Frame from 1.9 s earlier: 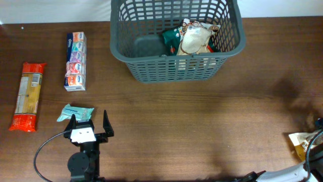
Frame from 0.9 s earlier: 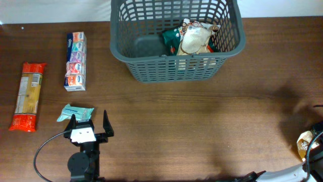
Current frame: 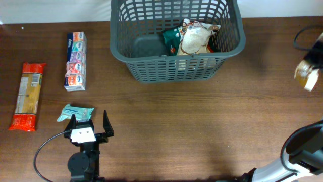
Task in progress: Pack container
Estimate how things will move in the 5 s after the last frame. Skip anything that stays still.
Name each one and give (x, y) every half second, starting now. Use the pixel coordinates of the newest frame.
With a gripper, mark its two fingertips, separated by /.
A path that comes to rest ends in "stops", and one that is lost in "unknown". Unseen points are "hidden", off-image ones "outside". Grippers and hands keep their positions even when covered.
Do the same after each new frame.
tan and white snack pouch: (309, 70) (287, 24) (217, 20) (199, 24) (195, 23) (201, 20) (209, 19) (194, 28) (186, 30) (185, 32) (176, 41)
robot's right gripper: (313, 54)/(314, 55) (280, 7)/(281, 7) (214, 6)/(214, 6) (190, 19)/(190, 19) (188, 24)/(188, 24) (215, 20)/(215, 20) (211, 21)/(211, 21) (193, 32)/(193, 32) (186, 36)/(202, 31) (183, 36)/(204, 30) (194, 3)/outside

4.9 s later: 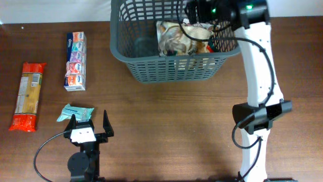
tan and white snack pouch: (181, 38) (159, 51) stops
robot's left gripper: (76, 115)/(103, 111) (76, 115)/(103, 111) (76, 115)/(103, 111) (76, 115)/(103, 111) (76, 115)/(103, 111) (81, 111)/(108, 110) (37, 79)/(78, 78) (59, 43)/(89, 49) (36, 24)/(70, 23) (17, 50)/(46, 39) (45, 51)/(71, 46)
robot's right gripper: (187, 8)/(212, 0) outside outside outside stops

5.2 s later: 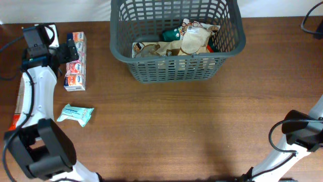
multicolored tissue multipack: (76, 61) (76, 61) (76, 61) (76, 61) (75, 60) (80, 54) (109, 35) (138, 16) (158, 13) (168, 24) (170, 30)
robot's left gripper: (46, 54)/(72, 49) (54, 62)/(79, 58) (65, 76)/(87, 73) (64, 75)/(86, 72) (74, 73)/(76, 73) (68, 59)/(71, 59) (80, 12)/(84, 12) (128, 9)/(132, 11) (141, 15)/(144, 18) (149, 36)/(151, 38) (148, 43)/(151, 45)

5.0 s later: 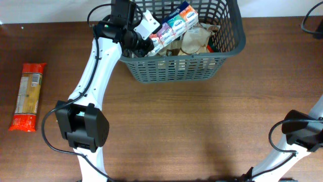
multicolored tissue multipack: (171, 29) (168, 37) (165, 41) stops
robot's left gripper: (148, 43)/(151, 45) (146, 42)/(153, 49) (142, 31)/(159, 48) outside/(145, 1) (34, 1)/(72, 6) outside/(4, 41) outside/(8, 54) outside/(20, 64) (10, 93)/(36, 92) stops

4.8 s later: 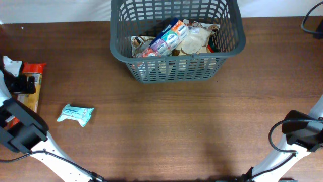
spaghetti pack with red ends: (28, 97) (28, 97) (28, 97) (28, 97) (26, 95) (39, 76) (66, 34) (105, 8) (142, 3) (153, 11) (158, 21)
robot's left gripper: (9, 93)/(35, 91) (18, 99)/(42, 97) (21, 101)/(44, 99) (21, 101)/(44, 99) (29, 100)/(30, 100) (32, 97)/(34, 96) (64, 27)/(66, 28) outside outside (156, 12)/(157, 14) (157, 31)/(158, 32)

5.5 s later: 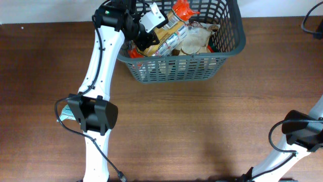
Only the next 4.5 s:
spaghetti pack with red ends: (163, 30) (165, 38) (167, 47) stops
robot's left gripper: (156, 38)/(157, 39) (153, 29)/(161, 40) outside/(142, 1) (47, 12)/(75, 18) (26, 44)/(49, 34) (62, 94)/(78, 83) (81, 113)/(92, 101) (78, 122)/(86, 109) (67, 120)/(76, 107) (76, 125)/(85, 113)

